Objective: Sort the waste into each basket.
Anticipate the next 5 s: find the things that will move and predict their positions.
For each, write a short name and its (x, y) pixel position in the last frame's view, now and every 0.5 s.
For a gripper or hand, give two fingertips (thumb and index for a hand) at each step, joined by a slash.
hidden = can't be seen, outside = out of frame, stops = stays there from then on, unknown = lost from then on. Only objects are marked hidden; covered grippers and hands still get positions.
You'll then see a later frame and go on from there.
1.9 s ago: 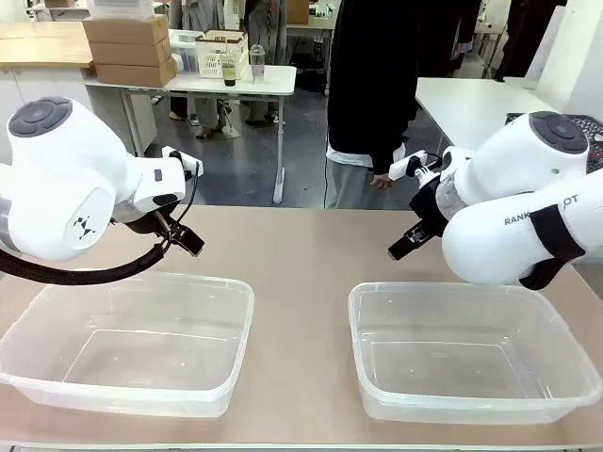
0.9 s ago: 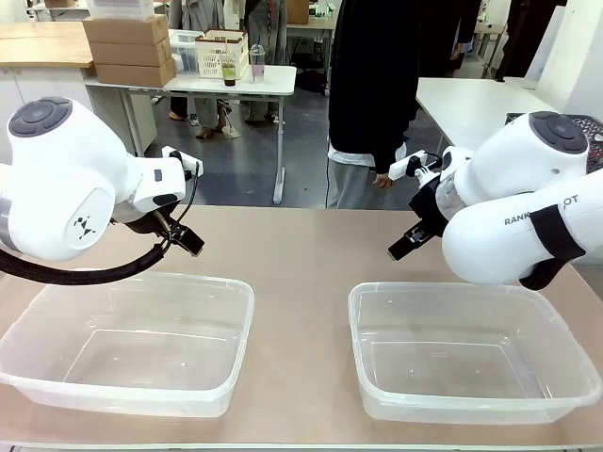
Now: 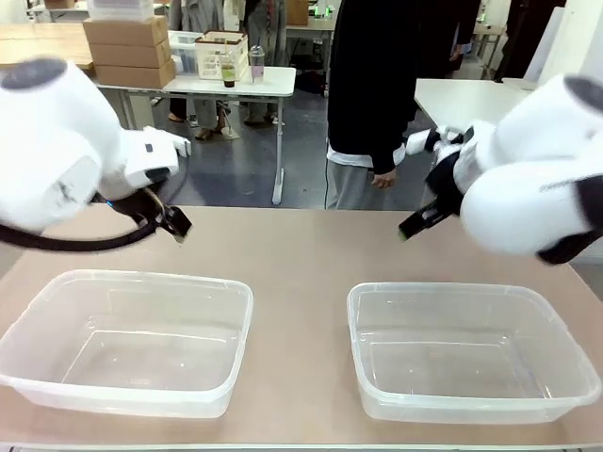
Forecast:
dark grey woven plastic basket: hidden hidden hidden (557, 152) (526, 205) (507, 237) stops
hand on the left: (395, 181)/(388, 188) (358, 186)/(352, 193) (321, 191)/(316, 197) (293, 196)/(287, 201) (295, 199)/(290, 206) (306, 203)/(299, 210) (326, 205)/(319, 214) (403, 219)/(399, 231) (504, 240)/(502, 254) (503, 238)/(496, 252) (501, 235)/(490, 250)
hand on the right: outside outside outside (529, 120)/(548, 118) (526, 173)/(546, 168) (518, 183)/(540, 189) (508, 146)/(531, 170) (496, 155)/(516, 181) (479, 176)/(493, 204) outside outside
robot's left gripper: (184, 239)/(148, 220) (184, 221)/(138, 204) (205, 226)/(166, 215) (133, 94)/(139, 148) outside/(51, 78) (45, 4)/(69, 84) (42, 4)/(66, 84) (48, 12)/(69, 90) (84, 184)/(51, 206) (76, 192)/(42, 212) (63, 205)/(27, 222)
robot's right gripper: (436, 219)/(402, 235) (490, 194)/(447, 208) (475, 203)/(434, 206) (553, 128)/(575, 65) outside outside outside outside (439, 188)/(420, 130) (349, 244)/(310, 206) (359, 235)/(320, 194)

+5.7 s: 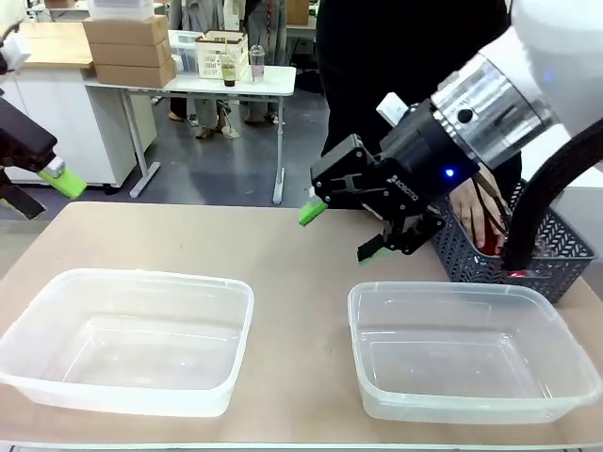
crushed red soda can: (488, 243) (489, 246) (487, 246) hidden hidden (496, 252) (496, 252) hidden hidden hidden (499, 252)
crushed black Pepsi can: hidden (512, 223) hidden hidden hidden (506, 247) (505, 246) hidden (513, 228) hidden hidden
hand on the left: (498, 232)/(482, 247) (511, 221)/(493, 249) (501, 222)/(498, 241) (507, 244)/(507, 258) (509, 242)/(499, 257) (512, 239)/(490, 256) (516, 240)/(495, 256) (516, 244)/(515, 256) (515, 233)/(523, 255) (514, 235)/(512, 255) (514, 248)/(495, 255)
hand on the right: outside (507, 203)/(516, 216) (494, 192)/(500, 220) (479, 177)/(492, 207) (484, 183)/(495, 207) (489, 188)/(498, 207) (493, 193)/(503, 211) (487, 194)/(495, 211) outside outside (490, 193)/(507, 218)
robot's left gripper: (76, 195)/(42, 213) (17, 285)/outside outside outside outside (4, 317)/outside (42, 326)/outside (65, 338)/(20, 337) (57, 337)/(45, 336) (59, 332)/(49, 332) (46, 331)/(44, 331)
robot's right gripper: (355, 260)/(299, 221) (295, 276)/(238, 242) (273, 308)/(218, 289) (277, 323)/(220, 304) (274, 343)/(219, 324) (271, 338)/(217, 319) (273, 345)/(220, 327) (272, 351)/(219, 333) (255, 356)/(242, 352) (254, 354)/(242, 350) (255, 345)/(251, 344)

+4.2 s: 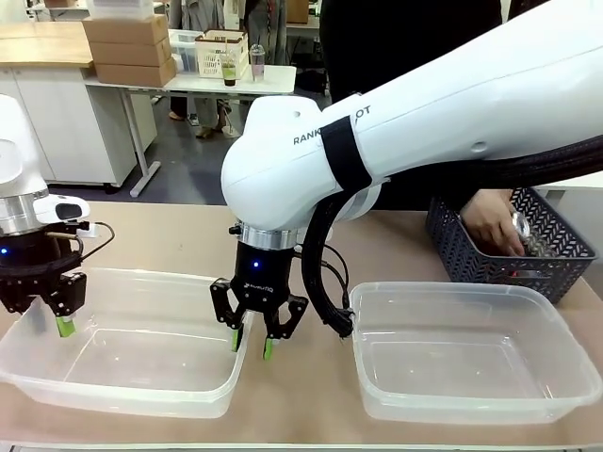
clear plastic bin: (128, 341) (129, 339) (148, 341) (210, 333) (258, 316) (273, 313) (283, 295) (294, 277) (297, 270) stops
crushed red soda can: hidden hidden (497, 253) (493, 254) hidden hidden hidden (484, 227) (485, 224) (486, 218) (384, 138)
crushed red soda can: (504, 264) (504, 264) (504, 264) (504, 264) (504, 264) hidden hidden (486, 246) (489, 241) (495, 234) (476, 236)
hand on the left: (514, 227)/(522, 254) (514, 240)/(505, 255) (507, 242)/(493, 255) (496, 233)/(491, 255) outside outside outside (473, 217)/(467, 234) (479, 218)/(471, 233) (490, 219)/(477, 231) (334, 98)/(346, 116)
hand on the right: outside outside (489, 195)/(502, 218) (492, 218)/(501, 234) (501, 245)/(514, 254) (494, 237)/(505, 256) (486, 227)/(502, 248) (479, 217)/(500, 240) (488, 206)/(511, 227) (509, 195)/(531, 209) (479, 200)/(490, 214)
robot's left gripper: (61, 335)/(44, 334) (56, 330)/(54, 330) (35, 337)/(33, 337) (108, 324)/(106, 324) (153, 297)/(151, 297) (162, 301)/(160, 302) (193, 271)/(191, 272) (193, 263)/(191, 263) stops
robot's right gripper: (263, 357)/(234, 348) (248, 352)/(244, 350) (273, 343)/(270, 342) (367, 342)/(363, 341) (398, 336)/(394, 335) (401, 326)/(397, 325) (415, 268)/(412, 267) (406, 270)/(403, 269) stops

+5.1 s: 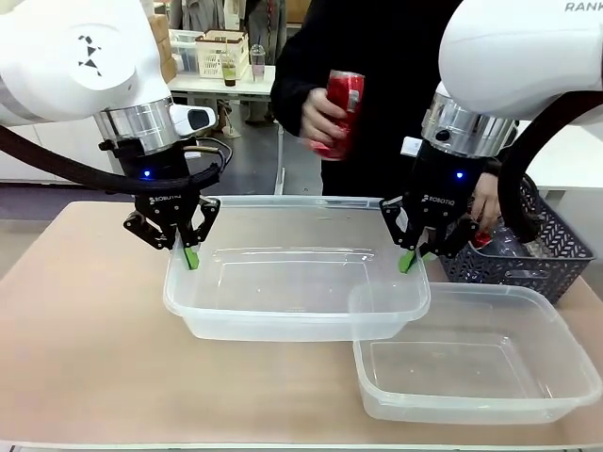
clear plastic bin: (297, 269) (297, 269) (297, 269) (297, 269) (297, 269) (297, 269) (297, 269) (297, 269) (297, 269) (297, 265) (299, 242)
crushed red soda can: (339, 116) (322, 219) (304, 284) (297, 310) (297, 310) (295, 311) (296, 311) (296, 312) (296, 312) (297, 307) (299, 282)
crushed red soda can: (476, 236) (476, 234) hidden (358, 115) (308, 245) (294, 269) (294, 269) (293, 270) (290, 271) (289, 267) (290, 246)
crushed black Pepsi can: hidden hidden hidden hidden hidden (473, 174) (369, 215) (326, 240) (323, 255) (321, 262) (322, 240)
hand on the left: (334, 98)/(346, 116) (337, 150)/(328, 162) (392, 143)/(389, 155) (357, 102)/(362, 121) (316, 202)/(317, 236) (435, 163)/(436, 184) (355, 200)/(343, 232) (322, 200)/(307, 230) (319, 175)/(311, 196) (309, 155)/(309, 170) (269, 151)/(283, 183)
hand on the right: (474, 216)/(483, 233) (475, 215)/(484, 227) (480, 170)/(490, 180) (478, 192)/(490, 219) (473, 228)/(485, 251) (483, 161)/(496, 171) (483, 174)/(481, 186) outside outside outside outside

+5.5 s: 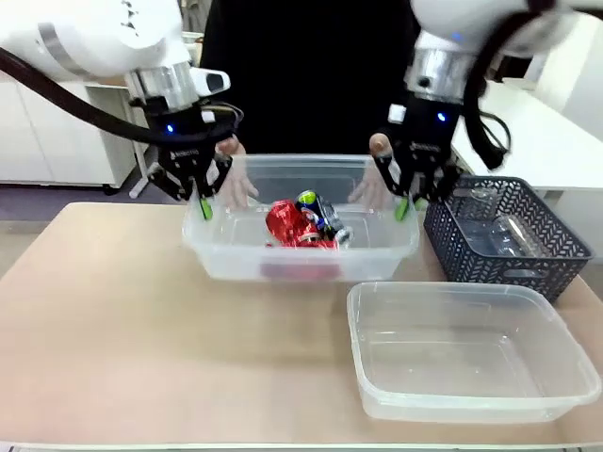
clear plastic bin: (301, 219) (299, 210) (297, 204) (297, 204) (297, 204) (297, 206) (296, 205) (296, 205) (297, 205) (281, 197) (220, 193)
crushed red soda can: (301, 258) (298, 246) (297, 239) (297, 239) (297, 239) (298, 242) (297, 241) (297, 241) (300, 240) (282, 231) (214, 214)
crushed red soda can: (292, 225) (289, 214) (287, 208) (287, 208) (287, 208) (289, 211) (287, 210) (286, 210) (288, 209) (278, 202) (207, 202)
crushed black Pepsi can: (323, 218) (320, 208) (318, 202) (318, 202) (318, 202) (319, 205) (318, 204) (317, 204) (317, 204) (306, 197) (244, 193)
hand on the left: (228, 147)/(257, 195) (231, 143)/(260, 193) (233, 140)/(261, 192) (233, 141)/(261, 193) (236, 142)/(262, 193) (239, 145)/(264, 195) (239, 144)/(263, 194) (238, 145)/(262, 194) (233, 147)/(260, 195) (218, 140)/(246, 186) (179, 138)/(206, 177)
hand on the right: (378, 146)/(350, 199) (373, 142)/(343, 193) (370, 140)/(339, 190) (369, 140)/(339, 191) (368, 144)/(340, 192) (370, 147)/(341, 194) (369, 146)/(340, 194) (367, 147)/(338, 194) (362, 148)/(335, 192) outside (334, 192)/(318, 202)
robot's left gripper: (209, 214)/(207, 214) (210, 201)/(208, 201) (211, 203)/(209, 203) (210, 203)/(208, 203) (230, 187)/(192, 193) (227, 156)/(184, 162) (232, 158)/(181, 167) (232, 154)/(181, 163) (263, 145)/(213, 157) (379, 225)/(321, 238) (377, 216)/(320, 230)
robot's right gripper: (404, 216)/(401, 216) (389, 203)/(386, 203) (390, 202)/(387, 201) (389, 202)/(386, 201) (418, 195)/(377, 184) (425, 176)/(384, 160) (430, 176)/(381, 156) (431, 175)/(382, 155) (447, 179)/(396, 160) (581, 267)/(529, 258) (582, 269)/(530, 261)

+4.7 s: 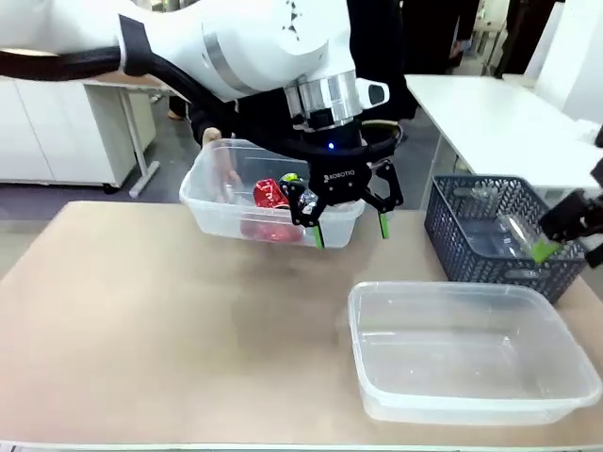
clear plastic bin: (273, 194) (185, 193) (85, 225) stops
clear plastic bin: (468, 352) (468, 352) (468, 352) (468, 352) (468, 352) (468, 352) (467, 353) (466, 352) (463, 343) (431, 307) (372, 274)
crushed red soda can: (272, 227) (174, 205) (102, 223) stops
crushed red soda can: (273, 198) (163, 204) (71, 232) stops
crushed black Pepsi can: (300, 194) (206, 193) (103, 237) stops
hand on the left: (211, 137)/(239, 182) (157, 139)/(184, 174) (131, 168)/(142, 196) (176, 120)/(184, 135) outside outside (487, 174)/(485, 196) (505, 212)/(498, 234) (501, 221)/(487, 235) (507, 221)/(494, 237) (486, 187)/(475, 207)
hand on the right: outside (334, 192)/(318, 202) (362, 169)/(368, 185) (445, 121)/(449, 140) (479, 123)/(495, 136) (514, 125)/(540, 132) (482, 181)/(521, 212) (488, 194)/(521, 223) (483, 187)/(510, 221) (491, 202)/(521, 232) outside
robot's left gripper: (385, 235)/(326, 246) (375, 228)/(318, 240) (388, 333)/(327, 340) (398, 352)/(337, 358) (381, 345)/(323, 346) (360, 356)/(343, 356) (355, 355)/(351, 355) (355, 354)/(353, 355) (354, 346)/(351, 346) (306, 292)/(304, 292) (229, 267)/(226, 267)
robot's right gripper: (590, 267)/(538, 257) (583, 271)/(532, 264) (574, 312)/(525, 311) (578, 328)/(528, 332) (577, 348)/(526, 350) (559, 353)/(544, 353) (552, 354)/(551, 354) (553, 354)/(550, 354) (557, 353)/(554, 353) (542, 317)/(538, 316) (457, 266)/(454, 265)

